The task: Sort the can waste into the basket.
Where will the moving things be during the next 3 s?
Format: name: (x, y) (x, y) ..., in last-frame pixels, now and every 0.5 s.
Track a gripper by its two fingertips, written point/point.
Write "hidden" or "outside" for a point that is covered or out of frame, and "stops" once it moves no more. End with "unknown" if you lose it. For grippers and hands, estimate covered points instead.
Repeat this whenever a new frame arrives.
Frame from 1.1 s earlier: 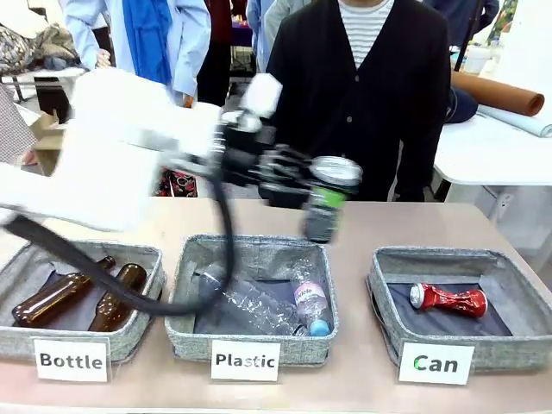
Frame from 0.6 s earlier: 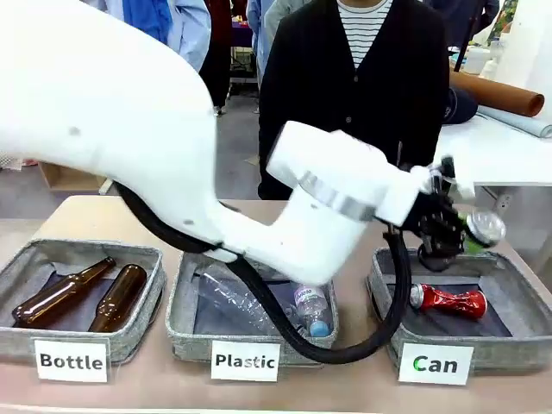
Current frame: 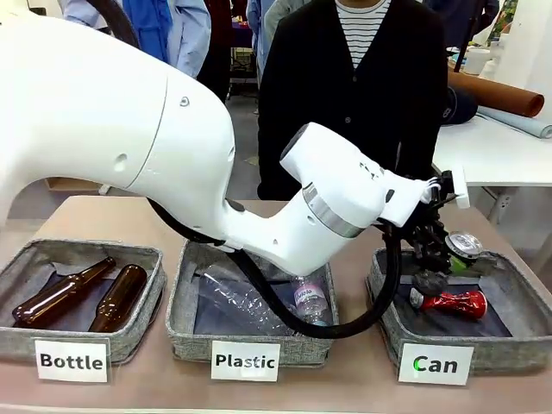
crushed black and silver can: (447, 263) (439, 302) (440, 304) stops
robot's left gripper: (460, 271)/(454, 236) (461, 264)/(453, 225) (403, 239)/(393, 209) (220, 202)/(219, 186) (68, 173)/(88, 189) (64, 185)/(85, 202) (63, 180)/(84, 197)
robot's right gripper: outside outside outside (471, 254)/(450, 232) (369, 243)/(361, 209) (374, 235)/(373, 199) (371, 238)/(368, 202)

